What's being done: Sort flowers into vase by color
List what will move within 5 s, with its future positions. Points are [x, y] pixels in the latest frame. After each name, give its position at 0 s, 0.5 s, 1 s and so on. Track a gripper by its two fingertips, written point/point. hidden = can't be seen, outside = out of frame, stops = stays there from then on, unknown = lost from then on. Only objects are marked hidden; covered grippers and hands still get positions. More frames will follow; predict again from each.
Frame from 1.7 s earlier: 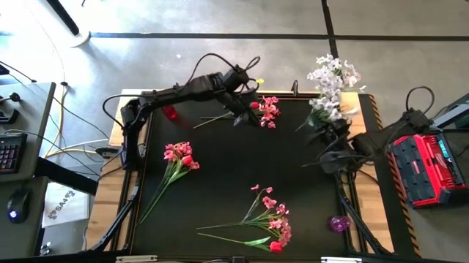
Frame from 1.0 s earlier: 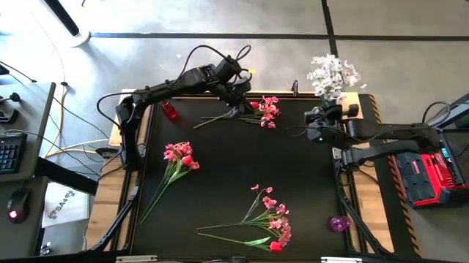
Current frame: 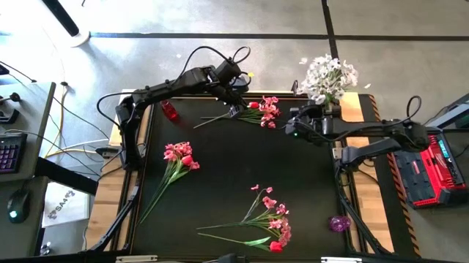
white flower bunch: [315, 91] [317, 90] [310, 88] [298, 83] [291, 78] [296, 78] [304, 82] [313, 83] [322, 83] [323, 86] [321, 88]
left gripper: [248, 108]/[246, 110] [249, 109]/[247, 111] [249, 110]/[247, 113] [249, 113]/[247, 115] [250, 116]/[248, 118] [249, 117]/[247, 119] stops
right gripper: [311, 107]/[314, 107] [312, 107]/[315, 107] [309, 104]/[312, 105] [303, 98]/[306, 98] [298, 91]/[301, 92] [301, 94]/[304, 95] [304, 97]/[307, 98] [310, 98]/[313, 99] [316, 97]/[319, 98] [315, 99]/[319, 100] [315, 102]/[323, 101]

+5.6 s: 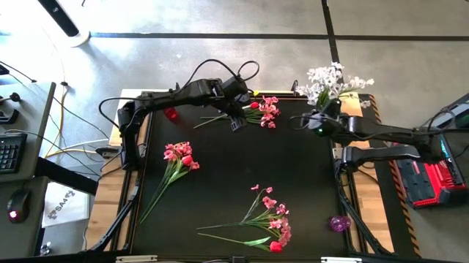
light pink flower bunch: [264, 217] [264, 217] [264, 217] [264, 217] [264, 217] [266, 213] [270, 204] [272, 186] [262, 129] [248, 83] [232, 51]
left gripper: [248, 120]/[245, 122] [245, 134]/[244, 137] [245, 158]/[243, 164] [238, 187]/[235, 198] [237, 207]/[233, 221] [241, 212]/[239, 225] [249, 202]/[247, 209] [253, 184]/[252, 187] [241, 133]/[241, 136] [226, 93]/[226, 96] [215, 66]/[216, 69]
right gripper: [319, 104]/[335, 100] [312, 112]/[325, 109] [301, 126]/[311, 118] [296, 142]/[303, 138] [292, 166]/[295, 165] [291, 181]/[292, 184] [296, 178]/[296, 181] [298, 173]/[299, 176] [292, 162]/[293, 165] [282, 150]/[283, 153] [273, 147]/[273, 150]

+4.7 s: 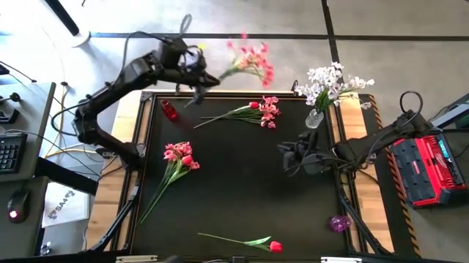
light pink flower bunch: [241, 67] [227, 40] [226, 20] [260, 33] [263, 42] [248, 58] [215, 47] [184, 39] [164, 36] [157, 35] [155, 36]
left gripper: [220, 80]/[220, 83] [214, 58]/[215, 61] [220, 44]/[220, 47] [254, 60]/[254, 63] [258, 70]/[258, 73] [245, 82]/[245, 85] [215, 71]/[215, 74] [188, 63]/[189, 65] [171, 59]/[173, 61] [164, 59]/[167, 61] [161, 61]/[163, 63]
right gripper: [278, 145]/[278, 148] [270, 148]/[270, 151] [263, 151]/[263, 154] [264, 153]/[264, 155] [266, 155]/[266, 158] [267, 157]/[267, 160] [267, 153]/[267, 156] [265, 149]/[265, 152] [263, 143]/[263, 146] stops

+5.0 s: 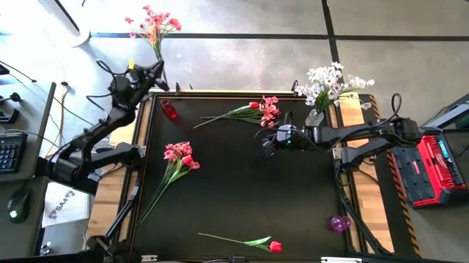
light pink flower bunch: [155, 36] [161, 48] [167, 62] [171, 69] [174, 75] stops
left gripper: [161, 61]/[163, 63] [163, 70]/[165, 72] [166, 80]/[169, 82] [165, 81]/[171, 85] [163, 82]/[173, 88] [163, 88]/[171, 95] [165, 99]/[171, 109] [174, 113]/[177, 124] [191, 128]/[190, 139] [203, 136]/[199, 148] [222, 124]/[221, 137]
right gripper: [262, 140]/[262, 142] [262, 140]/[262, 142] [262, 141]/[262, 144] [262, 141]/[262, 144] [262, 143]/[262, 146] [262, 143]/[262, 146] [263, 137]/[263, 140] [262, 136]/[262, 139] [265, 145]/[265, 148] [267, 158]/[267, 161] [269, 166]/[269, 169]

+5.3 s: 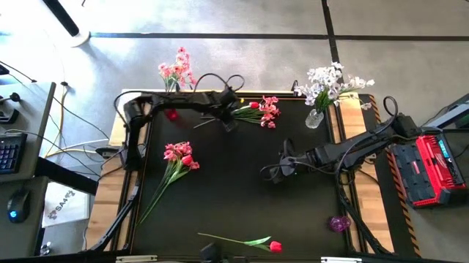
dark pink flower bunch: [254, 114] [253, 113] [252, 114] [245, 114] [245, 115] [243, 115] [243, 115] [242, 115] [249, 119] [273, 119] [267, 131]
red tulip: [233, 113] [232, 112] [232, 111] [224, 120] [224, 120] [221, 119] [221, 116] [221, 118] [228, 120] [250, 121] [245, 139]
left gripper: [235, 113]/[236, 127] [230, 110]/[232, 121] [229, 113]/[229, 116] [226, 118]/[226, 121] [224, 118]/[225, 123] [222, 117]/[224, 125] [221, 113]/[223, 124] [219, 116]/[221, 123] [225, 121]/[226, 124] [243, 120]/[246, 126] [238, 121]/[243, 132]

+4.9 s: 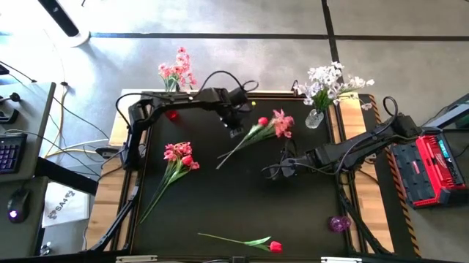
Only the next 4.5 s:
left gripper: [240, 119]/[244, 129] [233, 131]/[239, 141] [237, 139]/[243, 149] [237, 134]/[244, 144] [240, 135]/[247, 145] [241, 143]/[246, 149] [237, 145]/[239, 148] [229, 137]/[233, 146] [225, 137]/[229, 147] [230, 143]/[232, 146]

